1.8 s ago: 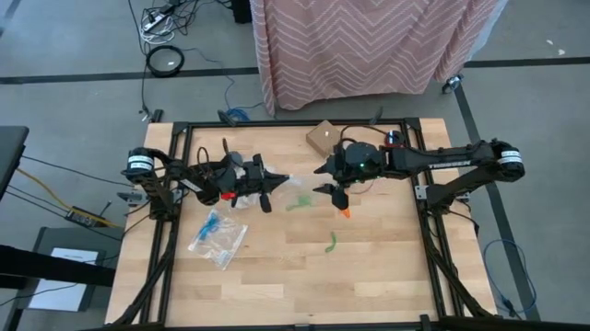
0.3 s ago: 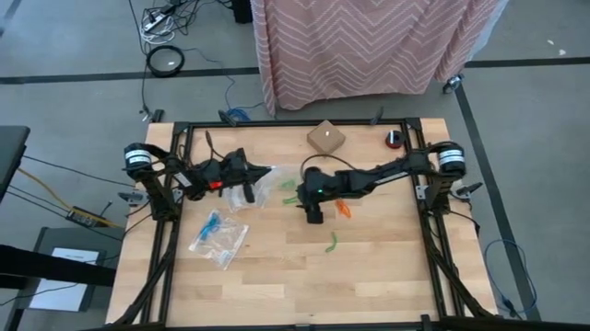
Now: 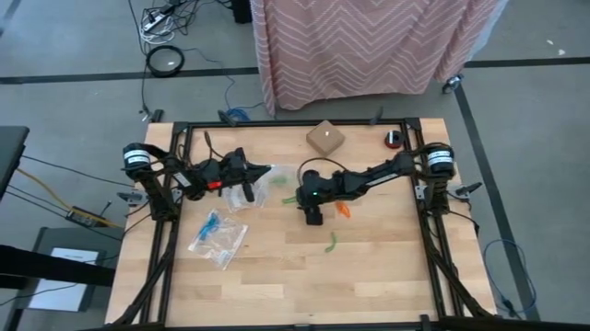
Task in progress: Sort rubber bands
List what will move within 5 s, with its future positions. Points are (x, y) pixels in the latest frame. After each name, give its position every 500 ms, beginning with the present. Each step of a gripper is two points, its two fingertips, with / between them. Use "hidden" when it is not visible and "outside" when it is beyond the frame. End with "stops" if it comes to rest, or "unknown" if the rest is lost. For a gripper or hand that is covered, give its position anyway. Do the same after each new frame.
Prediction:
clear zip bag: (280, 177) (281, 177) (280, 179) (281, 179) (282, 179) (282, 180) (281, 184) (283, 188) (288, 187) (296, 185) (299, 190)
green rubber band: (292, 200) (292, 200) (289, 182) (292, 177) (295, 173) (296, 172) (295, 178) (290, 191) (285, 200) (294, 191) (297, 197)
green rubber band: (279, 181) (281, 180) (279, 181) (281, 181) (283, 181) (280, 184) (273, 193) (276, 200) (283, 200) (293, 189) (297, 195)
robot's left gripper: (271, 168)/(271, 168) (271, 168)/(271, 168) (271, 171)/(271, 171) (274, 174)/(274, 174) (274, 173)/(274, 173) (278, 171)/(278, 171) (282, 175)/(282, 175) (282, 175)/(282, 175) (282, 174)/(282, 174) (280, 175)/(280, 175) (278, 183)/(278, 183)
robot's right gripper: (298, 208)/(298, 195) (301, 197)/(301, 196) (295, 179)/(295, 179) (303, 164)/(303, 164) (304, 168)/(304, 168) (303, 174)/(303, 174) (298, 180)/(298, 180) (300, 189)/(300, 183) (308, 183)/(309, 172) (328, 201)/(329, 191) (333, 229)/(332, 218)

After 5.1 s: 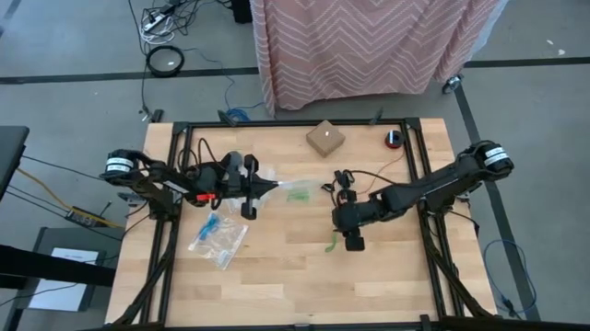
clear zip bag: (300, 191) (298, 193) (294, 194) (294, 194) (294, 194) (295, 194) (294, 194) (294, 194) (293, 194) (285, 197) (286, 197)
green rubber band: (298, 198) (296, 199) (291, 199) (291, 198) (292, 198) (292, 198) (291, 198) (292, 197) (290, 198) (279, 205) (280, 200)
green rubber band: (332, 243) (332, 243) (330, 245) (330, 245) (329, 244) (327, 241) (319, 233) (300, 204) (291, 185) (294, 188) (294, 194)
green rubber band: (298, 196) (295, 197) (291, 197) (291, 196) (292, 196) (292, 196) (291, 196) (292, 196) (290, 196) (279, 203) (279, 199)
robot's right gripper: (334, 231)/(333, 221) (336, 244)/(332, 234) (331, 243)/(328, 234) (328, 237)/(328, 237) (331, 243)/(328, 235) (332, 243)/(329, 231) (323, 232)/(323, 232) (304, 201)/(304, 201) (296, 182)/(296, 182) (301, 188)/(301, 188) (301, 197)/(301, 197)

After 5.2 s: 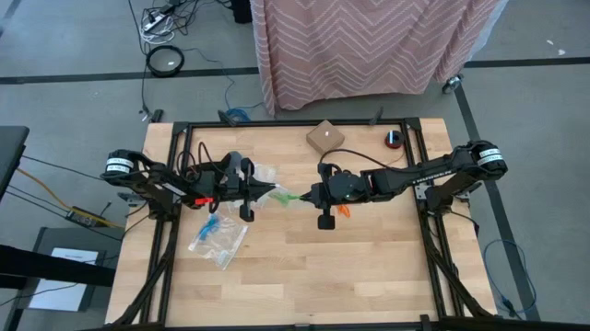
clear zip bag: (286, 197) (290, 188) (297, 180) (298, 181) (299, 181) (299, 183) (291, 186) (289, 185) (289, 185) (296, 189) (298, 191)
green rubber band: (280, 199) (288, 189) (296, 182) (299, 184) (301, 187) (300, 188) (289, 192) (287, 188) (284, 187) (297, 197) (300, 199)
green rubber band: (294, 197) (294, 193) (296, 179) (296, 174) (297, 169) (299, 171) (301, 177) (300, 181) (297, 185) (300, 195) (301, 198)
green rubber band: (278, 197) (286, 188) (296, 180) (299, 183) (301, 186) (300, 186) (289, 190) (287, 188) (284, 186) (297, 196) (299, 198)
robot's left gripper: (275, 186)/(275, 186) (278, 182)/(278, 182) (279, 176)/(279, 176) (280, 176)/(280, 176) (280, 177)/(280, 177) (280, 177)/(280, 177) (280, 177)/(280, 177) (280, 177)/(280, 177) (280, 176)/(280, 176) (283, 180)/(283, 180) (288, 183)/(288, 183)
robot's right gripper: (301, 199)/(301, 199) (299, 192)/(299, 192) (300, 181)/(300, 181) (304, 172)/(304, 172) (302, 168)/(302, 168) (304, 169)/(304, 169) (308, 174)/(308, 174) (306, 183)/(306, 183) (308, 186)/(310, 180) (303, 189)/(304, 179) (299, 187)/(299, 177)

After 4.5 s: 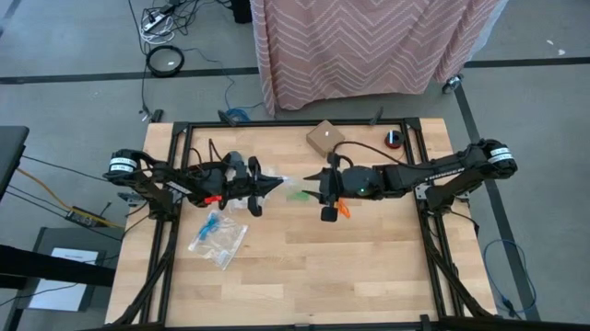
robot's left gripper: (283, 180)/(283, 180) (288, 183)/(288, 183) (290, 184)/(290, 184) (290, 185)/(290, 185) (290, 186)/(290, 186) (290, 185)/(290, 185) (290, 186)/(290, 186) (290, 187)/(290, 187) stops
robot's right gripper: (303, 189)/(304, 179) (299, 187)/(299, 177) (294, 187)/(294, 176) (291, 186)/(291, 178) (290, 183)/(290, 177) (292, 183)/(292, 181) (292, 183)/(292, 177) (292, 181)/(292, 181) (295, 181)/(295, 181) (294, 191)/(294, 179) (289, 195)/(288, 185)

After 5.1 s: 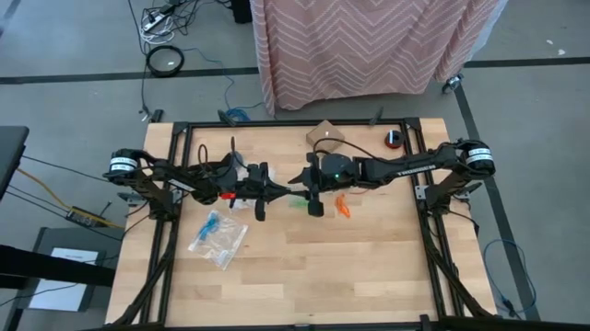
green rubber band: (298, 203) (297, 202) (296, 201) (295, 200) (293, 200) (292, 201) (293, 199) (293, 199) (293, 200) (290, 201) (286, 204)
robot's right gripper: (289, 193)/(288, 184) (290, 191)/(290, 184) (292, 188)/(292, 187) (296, 186)/(296, 186) (302, 184)/(302, 184) (305, 187)/(306, 181) (297, 192)/(297, 179) (294, 190)/(294, 179) (294, 189)/(294, 179) (293, 188)/(293, 181) (294, 186)/(294, 185)

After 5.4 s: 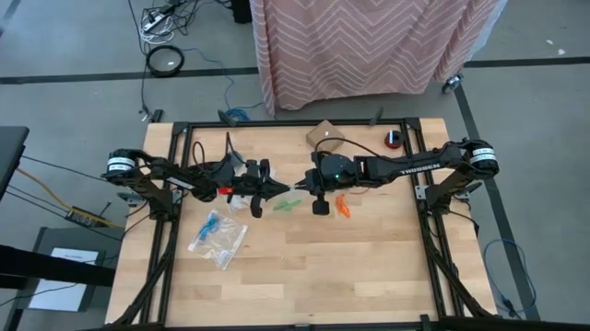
clear zip bag: (287, 200) (282, 200) (282, 199) (281, 199) (281, 198) (281, 194) (283, 191) (275, 191) (255, 203) (233, 221) (215, 238)
green rubber band: (286, 206) (279, 207) (278, 207) (278, 206) (278, 205) (277, 201) (280, 197) (273, 197) (255, 209) (236, 224) (229, 233)
green rubber band: (289, 205) (283, 206) (282, 206) (282, 205) (282, 204) (281, 201) (283, 197) (276, 197) (257, 209) (238, 224) (230, 232)
green rubber band: (283, 206) (277, 207) (275, 207) (275, 206) (276, 204) (274, 200) (277, 196) (271, 196) (253, 208) (235, 224) (228, 233)
robot's left gripper: (289, 190)/(289, 190) (286, 188)/(286, 188) (283, 187)/(283, 187) (282, 186)/(282, 186) (282, 184)/(282, 184) (280, 181)/(280, 181) (280, 181)/(280, 181) (281, 182)/(281, 182) (275, 200)/(275, 200) (247, 201)/(247, 201) (226, 225)/(226, 225)
robot's right gripper: (297, 186)/(297, 185) (298, 186)/(298, 185) (301, 186)/(301, 186) (304, 187)/(304, 186) (307, 187)/(307, 187) (308, 188)/(308, 187) (308, 188)/(308, 184) (324, 185)/(325, 176) (327, 184)/(328, 176) (330, 186)/(332, 178) (324, 185)/(326, 177)

